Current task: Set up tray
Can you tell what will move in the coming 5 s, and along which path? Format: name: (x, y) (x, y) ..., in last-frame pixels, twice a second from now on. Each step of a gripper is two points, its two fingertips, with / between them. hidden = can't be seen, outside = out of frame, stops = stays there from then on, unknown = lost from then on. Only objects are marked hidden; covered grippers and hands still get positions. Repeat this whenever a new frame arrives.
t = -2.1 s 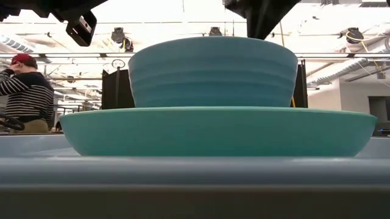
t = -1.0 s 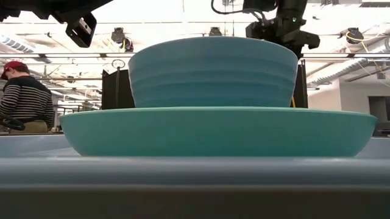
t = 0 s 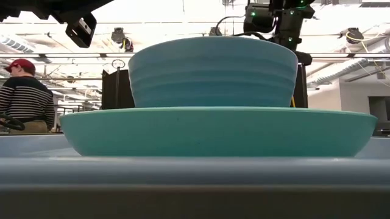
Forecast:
pink cup: hidden hidden hidden hidden hidden (285, 103) (296, 106) (303, 108) (303, 106) (302, 107) (302, 110)
robot's right gripper: (274, 95)/(270, 94) (276, 101)/(272, 100) (272, 101)/(271, 101) (272, 101)/(272, 101) (282, 85)/(282, 85) (298, 73)/(298, 73) (310, 66)/(310, 66) (318, 75)/(318, 75) (317, 73)/(317, 73) (315, 71)/(315, 71) (316, 78)/(316, 78)

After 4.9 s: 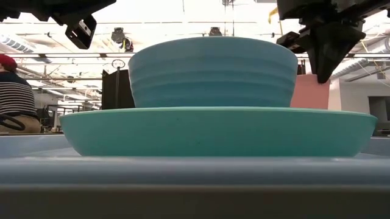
pink cup: (303, 111) (301, 109) (304, 110) (307, 111) (306, 113) (301, 116) (303, 112) (307, 103) stops
robot's right gripper: (318, 78)/(318, 78) (316, 78)/(316, 78) (316, 77)/(316, 77) (329, 86)/(329, 86) (328, 87)/(328, 87) (335, 91)/(327, 91) (325, 83)/(325, 83) (323, 66)/(322, 66) (327, 64)/(327, 64) (324, 67)/(324, 67) (323, 67)/(323, 67)

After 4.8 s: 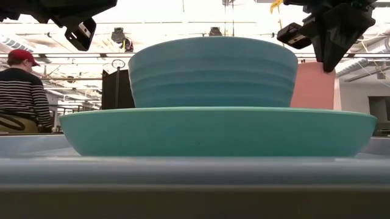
pink cup: (308, 103) (311, 105) (314, 106) (314, 106) (316, 107) (319, 107) (320, 108) stops
robot's left gripper: (113, 1)/outside (113, 1)/outside (114, 5)/(111, 1) (114, 5)/(111, 1) (114, 5)/(111, 1) (114, 7)/(112, 3) (114, 7)/(112, 3) (114, 9)/(112, 5) (114, 10)/(111, 6) (114, 11)/(111, 7) (112, 21)/(110, 17)
robot's right gripper: (323, 67)/(323, 67) (324, 67)/(322, 67) (327, 67)/(323, 68) (327, 67)/(318, 69) (332, 67)/(322, 70) (343, 64)/(333, 67) (339, 58)/(329, 61) (324, 33)/(315, 37) (331, 5)/(324, 11) outside outside

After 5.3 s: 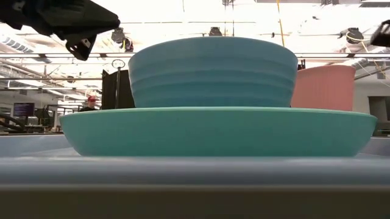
robot's left gripper: (118, 24)/(116, 20) (139, 31)/(138, 29) (141, 30)/(140, 28) (141, 30)/(140, 28) (140, 35)/(139, 33) (139, 38)/(138, 36) (139, 38)/(138, 36) (139, 39)/(138, 37) (138, 42)/(137, 40) stops

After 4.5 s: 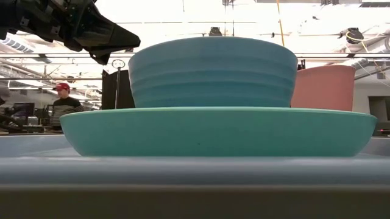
yellow cloth napkin: hidden hidden (386, 70) (384, 44) (367, 40) (335, 22) (300, 27) (266, 31) (238, 35) (219, 37) (190, 40)
robot's left gripper: (138, 42)/(137, 40) (138, 43)/(137, 41) (138, 44)/(137, 42) (137, 46)/(136, 44) (137, 47)/(136, 46) (141, 38)/(140, 35) (131, 7)/(130, 4) outside (128, 35)/(128, 32) (138, 56)/(138, 55) (130, 71)/(130, 70)

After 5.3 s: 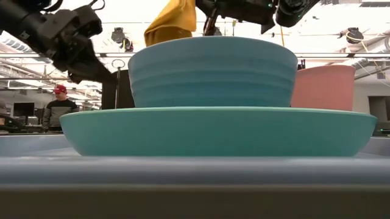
yellow cloth napkin: (172, 43) (151, 39) (129, 36) (130, 35) (128, 31) (127, 30) (130, 30) (133, 29) (129, 29) (130, 29) (122, 29)
robot's left gripper: (118, 83)/(118, 82) (85, 98)/(83, 97) (91, 81)/(90, 80) (96, 79)/(96, 78) (102, 79)/(106, 73) (106, 78)/(105, 68) (116, 72)/(119, 64) (126, 69)/(131, 63) (129, 64)/(132, 60) (132, 66)/(132, 66) (123, 68)/(123, 68)

